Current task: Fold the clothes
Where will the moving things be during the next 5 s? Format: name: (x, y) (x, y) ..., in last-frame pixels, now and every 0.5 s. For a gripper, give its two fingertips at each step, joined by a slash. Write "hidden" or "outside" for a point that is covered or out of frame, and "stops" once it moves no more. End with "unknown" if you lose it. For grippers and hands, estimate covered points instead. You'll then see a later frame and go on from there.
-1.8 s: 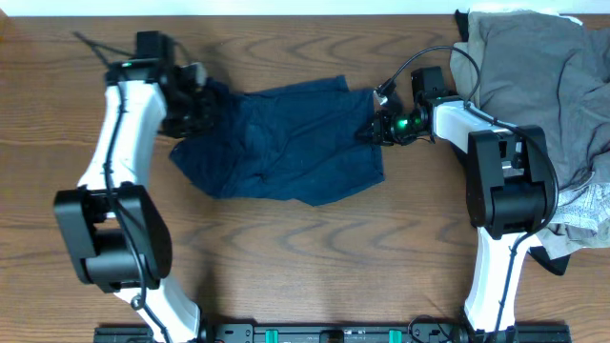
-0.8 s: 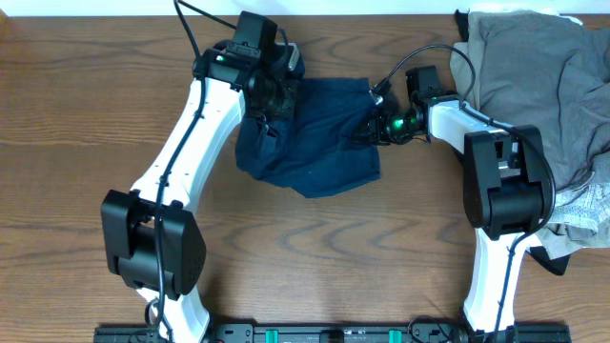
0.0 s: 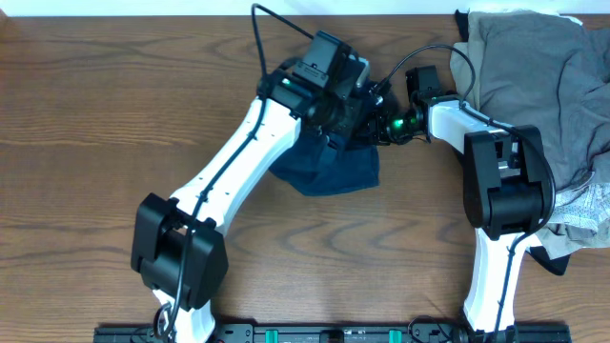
navy blue shorts: (325, 133) (322, 131) (320, 131) (320, 131) (320, 131) (319, 121) (319, 121) (319, 121) (323, 119) (317, 93) (261, 86)
robot's left gripper: (353, 115)/(354, 116) (349, 114)/(362, 119) (327, 105)/(351, 113) (223, 77)/(260, 77) (220, 80)/(257, 80) (220, 82)/(256, 81) (227, 84)/(263, 90) (282, 100)/(308, 128) (303, 114)/(321, 147) (287, 91)/(315, 114) (186, 85)/(222, 75)
robot's right gripper: (353, 137)/(353, 137) (357, 125)/(358, 126) (394, 87)/(416, 94) (376, 121)/(408, 127) (366, 142)/(376, 142) (366, 112)/(367, 112) (363, 95)/(397, 93) (416, 102)/(454, 109) (420, 106)/(459, 113) (420, 109)/(459, 116) (421, 112)/(460, 120)

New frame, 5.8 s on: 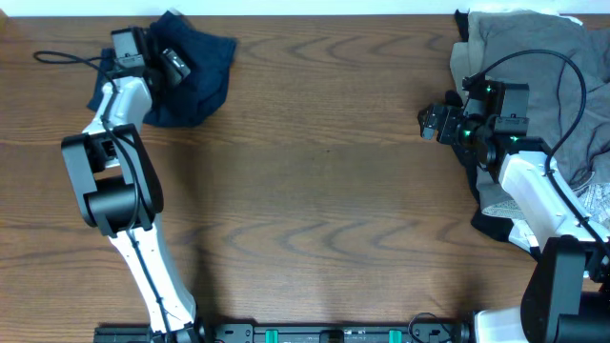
navy blue shorts: (170, 75) (163, 78) (157, 81) (156, 83) (155, 85) (151, 83) (145, 81) stops
robot's left gripper: (151, 95)/(178, 69) (135, 108)/(155, 75) (136, 104)/(159, 74) (141, 100)/(174, 94) (150, 119)/(181, 121) (154, 115)/(183, 106) (153, 113)/(185, 98) (150, 117)/(187, 102) (101, 69)/(151, 53) (94, 65)/(146, 49) (94, 66)/(146, 49)
robot's right gripper: (420, 114)/(459, 122) (420, 114)/(459, 122) (420, 114)/(459, 122) (420, 113)/(459, 121) (420, 113)/(459, 121) (420, 113)/(459, 121) (420, 113)/(459, 121) (418, 93)/(457, 94) (432, 85)/(480, 74) (435, 100)/(485, 85) (430, 111)/(480, 99)

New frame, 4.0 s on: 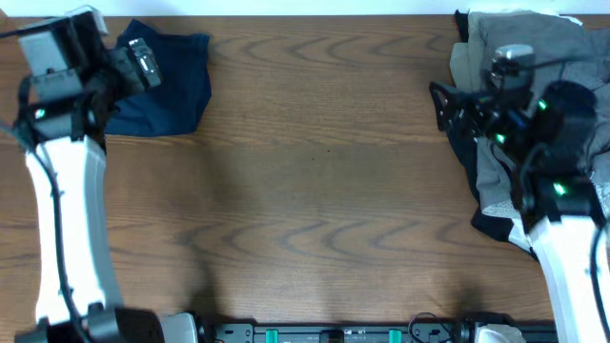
robot's left gripper: (101, 69)/(151, 53) (94, 65)/(146, 49) (94, 66)/(146, 49) (94, 65)/(146, 49) (94, 66)/(146, 49) (94, 66)/(146, 49) (94, 66)/(146, 49) (94, 66)/(146, 49) (112, 101)/(162, 86) (138, 158)/(185, 148) (157, 178)/(203, 172)
robot's right gripper: (432, 85)/(480, 74) (435, 100)/(485, 85) (430, 111)/(480, 99) (462, 154)/(511, 163) (454, 180)/(502, 188) (439, 191)/(491, 189) stops

